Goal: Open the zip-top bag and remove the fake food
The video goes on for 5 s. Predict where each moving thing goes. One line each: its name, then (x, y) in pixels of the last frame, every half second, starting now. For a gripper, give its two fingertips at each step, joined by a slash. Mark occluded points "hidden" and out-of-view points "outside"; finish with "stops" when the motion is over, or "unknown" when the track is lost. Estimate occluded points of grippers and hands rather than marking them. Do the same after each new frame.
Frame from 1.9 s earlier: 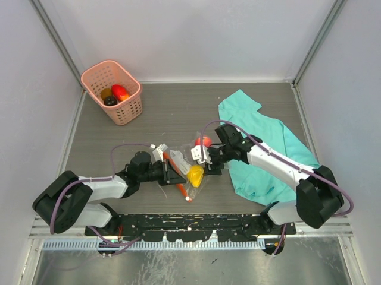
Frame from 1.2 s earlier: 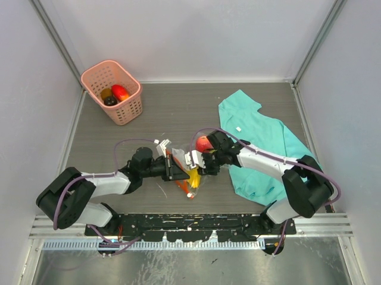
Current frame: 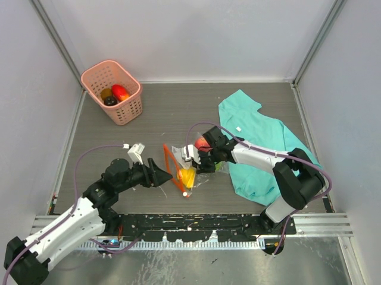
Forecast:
yellow fake pear: (187, 176) (187, 176) (187, 176) (188, 178) (187, 180) (187, 180) (186, 180) (178, 177) (169, 174) (157, 164) (145, 147)
robot's left gripper: (163, 175)/(172, 176) (166, 182)/(172, 181) (174, 175)/(181, 174) (179, 176)/(187, 173) (180, 178)/(191, 175) (182, 178)/(194, 174) (181, 178)/(191, 175) (172, 174)/(183, 173) (161, 173)/(173, 172) (148, 165)/(161, 163) (136, 150)/(150, 147)

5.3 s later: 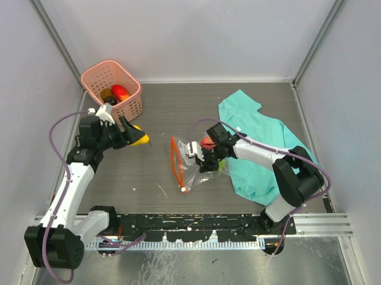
yellow fake pear: (138, 137) (126, 116) (113, 96) (119, 97) (123, 98) stops
robot's left gripper: (131, 138)/(143, 133) (118, 120)/(127, 111) (105, 98)/(114, 87) (98, 95)/(110, 81) (110, 101)/(121, 90) (135, 143)/(144, 138) (143, 157)/(150, 152) (153, 165)/(162, 162) (154, 170)/(162, 167) (162, 179)/(167, 177) (169, 176)/(173, 175)
robot's right gripper: (200, 171)/(200, 171) (200, 171)/(200, 171) (200, 171)/(200, 171) (200, 171)/(200, 171) (200, 172)/(200, 170) (201, 176)/(199, 169) (206, 174)/(203, 167) (215, 168)/(212, 161) (221, 163)/(219, 156) (226, 163)/(225, 155) (222, 163)/(221, 156)

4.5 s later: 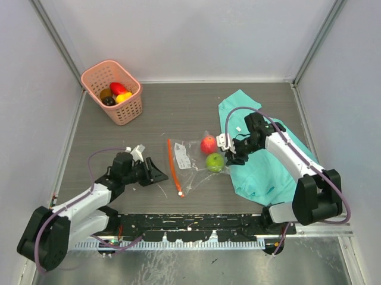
clear zip-top bag with orange zipper: (195, 162) (193, 159) (192, 158) (191, 157) (189, 158) (187, 161) (187, 163) (187, 164) (188, 165) stops
green fake apple: (215, 163) (213, 160) (208, 160) (204, 160) (201, 162) (200, 165) (197, 167) (195, 168) (194, 168) (194, 169) (191, 171)
red fake apple: (209, 145) (207, 143) (207, 142) (205, 142) (202, 144) (198, 147) (198, 148) stops
robot's left gripper: (162, 179)/(167, 177) (169, 175)/(173, 174) (174, 170)/(178, 169) (179, 166)/(180, 166) (177, 170)/(177, 170) (174, 173)/(175, 173) (175, 176)/(175, 176) (177, 178)/(177, 177) (178, 175)/(178, 175) (184, 179)/(184, 179) (185, 180)/(185, 180)
robot's right gripper: (226, 164)/(225, 157) (222, 163)/(221, 156) (219, 162)/(218, 161) (214, 165)/(214, 165) (217, 163)/(216, 154) (212, 168)/(207, 154) (206, 169)/(202, 161) (203, 171)/(203, 171) (209, 166)/(205, 155) (205, 172)/(199, 158) (202, 172)/(201, 170)

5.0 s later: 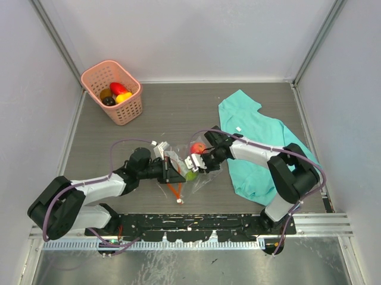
clear zip-top bag with orange zipper: (190, 167) (193, 166) (194, 166) (194, 166) (194, 166) (194, 166) (194, 166) (195, 167) (195, 167) (199, 165) (198, 165)
green fake apple: (190, 172) (193, 172) (195, 172) (195, 172) (195, 171) (194, 172) (191, 173) (189, 174) (187, 174) (181, 173) (175, 173)
red fake apple: (199, 150) (203, 149) (205, 148) (205, 148) (204, 148) (204, 148) (205, 150) (206, 151) stops
robot's left gripper: (185, 180)/(185, 180) (174, 175)/(181, 175) (166, 175)/(171, 176) (177, 173)/(182, 177) (181, 168)/(186, 176) (181, 166)/(188, 182) (182, 164)/(190, 182) (184, 165)/(193, 182) (184, 167)/(192, 179) (180, 170)/(189, 181) (171, 174)/(181, 181)
robot's right gripper: (201, 172)/(201, 171) (206, 170)/(206, 170) (207, 170)/(207, 170) (207, 171)/(207, 171) (206, 172)/(203, 165) (203, 172)/(199, 162) (200, 173)/(199, 169) (198, 173)/(198, 172) (198, 172)/(198, 172) (200, 169)/(200, 168) (202, 171)/(200, 166)

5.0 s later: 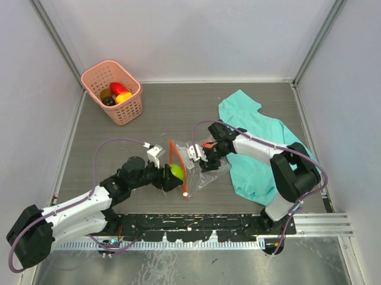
green fake apple: (175, 173) (167, 157) (152, 133) (132, 110) hidden (113, 91) (124, 98) hidden (122, 99) stops
robot's left gripper: (171, 174)/(181, 180) (165, 162)/(175, 164) (151, 138)/(161, 137) (126, 113)/(138, 106) (107, 101)/(120, 92) (102, 94)/(117, 86) (101, 96)/(120, 86) (114, 101)/(132, 96) (143, 142)/(153, 139) (158, 166)/(166, 165) (159, 173)/(167, 169)
robot's right gripper: (202, 172)/(200, 166) (205, 174)/(200, 162) (206, 174)/(201, 163) (207, 174)/(202, 163) (207, 175)/(202, 163) (207, 175)/(202, 163) (207, 175)/(202, 164) (209, 173)/(205, 161) (218, 161)/(216, 149) (217, 150)/(216, 137) (219, 149)/(220, 138)

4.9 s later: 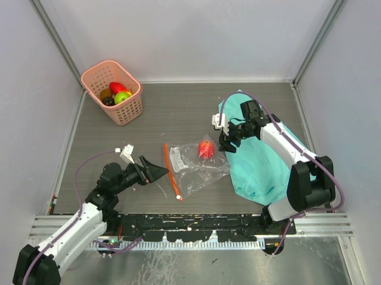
clear zip-top bag with orange zipper: (195, 167) (195, 167) (194, 169) (191, 171) (187, 172) stops
red fake apple: (206, 149) (206, 149) (204, 152) (199, 156) (197, 162) (198, 166) (197, 168) (195, 169) (192, 170) (189, 172) (186, 173)
robot's left gripper: (159, 172)/(167, 169) (162, 172)/(169, 168) (167, 170)/(173, 166) (175, 165)/(176, 165) (173, 163)/(174, 163) (172, 168)/(173, 168) (173, 171)/(173, 171) (175, 169)/(176, 169) (176, 170)/(177, 170) (162, 169)/(173, 170) (143, 173)/(152, 171)
robot's right gripper: (219, 150)/(220, 138) (211, 153)/(210, 142) (212, 153)/(209, 142) (208, 155)/(207, 153) (209, 156)/(209, 156) (216, 164)/(210, 149) (207, 173)/(198, 156) (205, 172)/(199, 161) (199, 167)/(199, 167) (202, 167)/(202, 167) (203, 167)/(203, 167)

